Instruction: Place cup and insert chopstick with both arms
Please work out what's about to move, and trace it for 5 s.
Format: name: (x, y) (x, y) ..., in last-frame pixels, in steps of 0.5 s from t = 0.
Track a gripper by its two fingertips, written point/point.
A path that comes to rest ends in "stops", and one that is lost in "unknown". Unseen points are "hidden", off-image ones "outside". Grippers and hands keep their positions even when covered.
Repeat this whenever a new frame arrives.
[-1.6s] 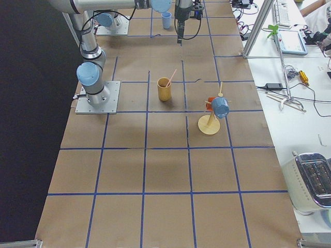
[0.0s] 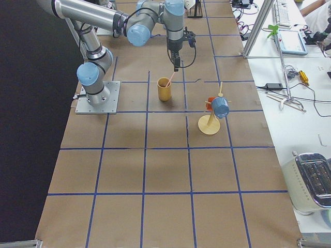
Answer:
light blue cup: hidden hidden hidden (166, 21) hidden hidden hidden (182, 36) (182, 44) (182, 49) (182, 49)
pink chopstick: (169, 82) (169, 82) (168, 83) (168, 82) (169, 77) (169, 71) (171, 60) (174, 50) stops
right gripper: (176, 71)/(176, 69) (175, 74)/(175, 71) (174, 76)/(174, 74) (174, 76)/(174, 74) (176, 69)/(176, 68) (178, 62)/(178, 61) (182, 50)/(182, 49) (186, 40)/(186, 38) stops
left gripper: outside outside outside (166, 19)/(166, 16) (168, 18)/(168, 16) (170, 17)/(170, 15) (175, 22)/(175, 20) (181, 33)/(181, 31) (181, 40)/(181, 38) (181, 41)/(181, 39) (182, 29)/(182, 26)

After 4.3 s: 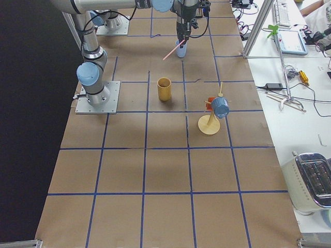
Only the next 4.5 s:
pink chopstick: (174, 50) (173, 51) (177, 48) (182, 42) (188, 36) (190, 34) (189, 36) (189, 38) (187, 43) (184, 47)
right gripper: (186, 40)/(186, 39) (186, 41)/(186, 40) (189, 38)/(189, 37) (194, 32)/(194, 31) (199, 26)/(199, 24) (201, 24)/(201, 22) (201, 26)/(201, 24) (200, 27)/(200, 26) (196, 32)/(196, 31) (191, 38)/(191, 36)
left gripper: (180, 44)/(180, 42) (181, 35)/(181, 32) (184, 19)/(184, 16) outside outside outside outside outside outside outside

